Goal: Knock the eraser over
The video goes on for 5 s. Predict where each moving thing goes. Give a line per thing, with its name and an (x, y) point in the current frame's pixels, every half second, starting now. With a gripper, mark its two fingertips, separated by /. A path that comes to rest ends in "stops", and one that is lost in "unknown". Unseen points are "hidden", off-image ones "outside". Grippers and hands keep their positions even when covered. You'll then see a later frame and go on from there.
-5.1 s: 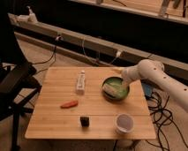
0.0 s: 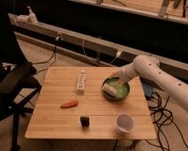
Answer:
white robot gripper: (109, 78)/(117, 86) (109, 78)/(116, 86) (108, 79)/(116, 87) (108, 79)/(115, 88) (107, 80)/(115, 88) (107, 81)/(114, 89) (106, 81)/(114, 89) (106, 81)/(114, 90) (105, 83)/(113, 91) (105, 87)/(113, 94) (106, 91)/(113, 96)

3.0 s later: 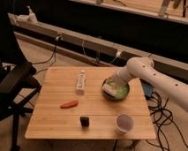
white robot gripper: (106, 81)/(114, 89) (106, 81)/(114, 90) (105, 83)/(113, 91) (105, 87)/(113, 94) (106, 91)/(113, 96) (105, 92)/(112, 97) (104, 94)/(112, 99) (103, 95)/(111, 100) (102, 97)/(110, 102) (101, 98)/(109, 103) (100, 100)/(108, 105)

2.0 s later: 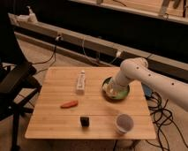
white robot gripper: (106, 91)/(113, 96) (105, 92)/(112, 97) (104, 94)/(112, 99) (103, 95)/(111, 100) (102, 97)/(110, 102) (101, 98)/(109, 103) (100, 100)/(108, 105) (99, 101)/(107, 106) (98, 103)/(106, 108) (97, 104)/(105, 109) (96, 105)/(104, 111)

